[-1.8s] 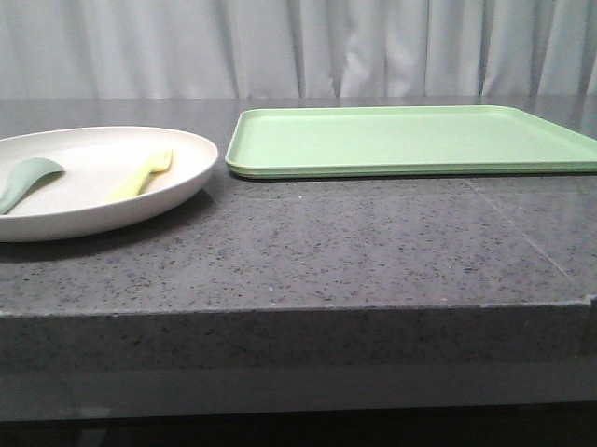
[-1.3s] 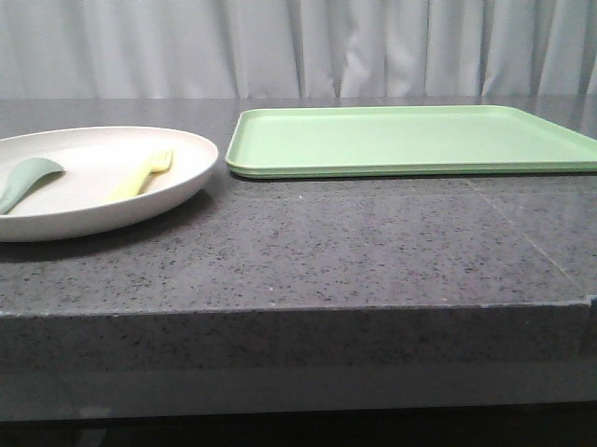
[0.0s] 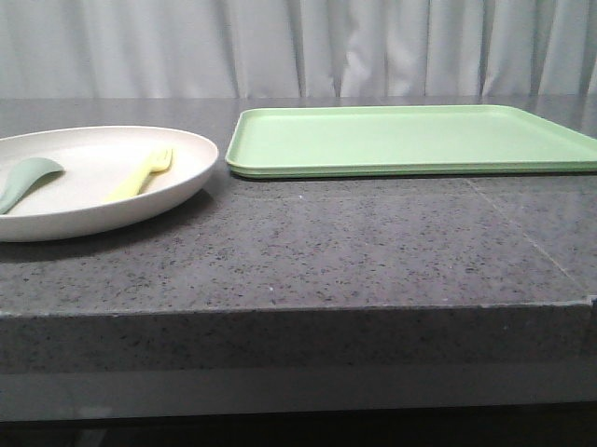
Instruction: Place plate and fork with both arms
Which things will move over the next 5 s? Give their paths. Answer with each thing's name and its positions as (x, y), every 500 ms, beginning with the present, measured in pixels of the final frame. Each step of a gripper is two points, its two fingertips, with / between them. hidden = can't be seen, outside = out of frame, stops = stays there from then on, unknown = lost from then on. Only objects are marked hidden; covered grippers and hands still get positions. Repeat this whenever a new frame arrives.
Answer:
cream round plate: (86, 183) (86, 183) (86, 183) (86, 183) (86, 183) (91, 145) (96, 99) (124, 66) (229, 76) (335, 86) (402, 104)
yellow plastic fork: (141, 176) (141, 176) (141, 176) (141, 176) (141, 176) (146, 145) (152, 109) (178, 81) (277, 86) (375, 91) (439, 107)
grey-green spoon: (23, 183) (23, 183) (23, 183) (23, 183) (23, 183) (30, 143) (38, 96) (68, 61) (177, 73) (286, 85) (356, 99)
robot's left gripper: outside outside outside outside outside outside outside (9, 27)/(12, 26) (251, 71)/(253, 70) (292, 81)/(294, 79) (304, 91)/(307, 90)

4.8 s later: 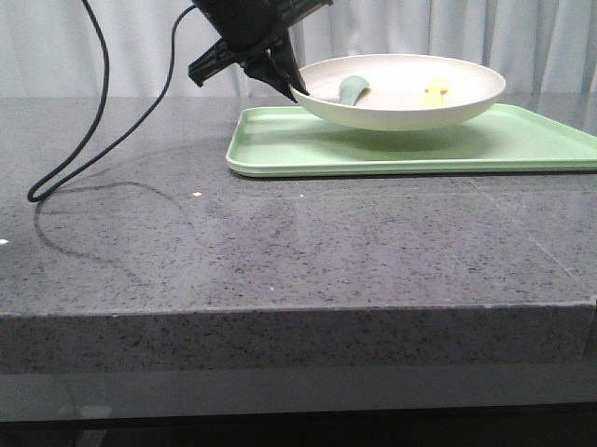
cream round plate: (398, 92) (406, 118) (405, 127) stops
yellow plastic fork: (435, 94) (444, 123) (450, 126) (450, 126) (450, 126) (450, 126) (450, 126) (450, 126) (450, 126) (445, 125) (436, 115)
grey-green spoon: (352, 92) (362, 110) (362, 124) stops
robot's left gripper: (297, 90)/(299, 89) (300, 93)/(313, 85) (268, 33)/(275, 29) outside (27, 8)/(27, 8) outside outside outside stops
robot's right gripper: outside outside outside outside outside outside outside (420, 91)/(479, 102) (408, 114)/(464, 123) (410, 121)/(463, 127) (430, 125)/(439, 126)

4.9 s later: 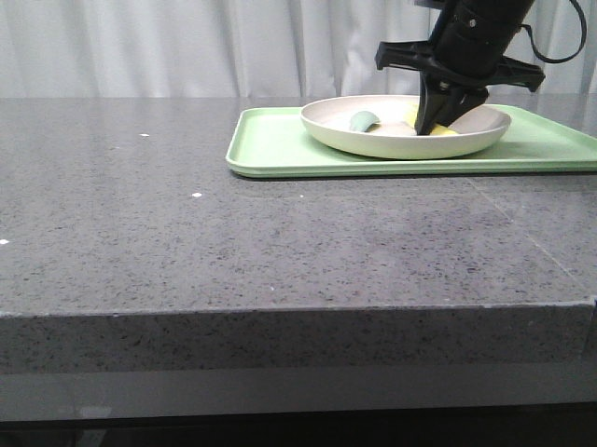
yellow plastic fork: (432, 124) (448, 90) (516, 71) (530, 117) (533, 137) stops
robot's right gripper: (429, 124)/(440, 126) (430, 112)/(438, 113) (518, 64)/(527, 64) (527, 121)/(536, 121) (518, 113)/(555, 112) outside outside outside outside outside outside

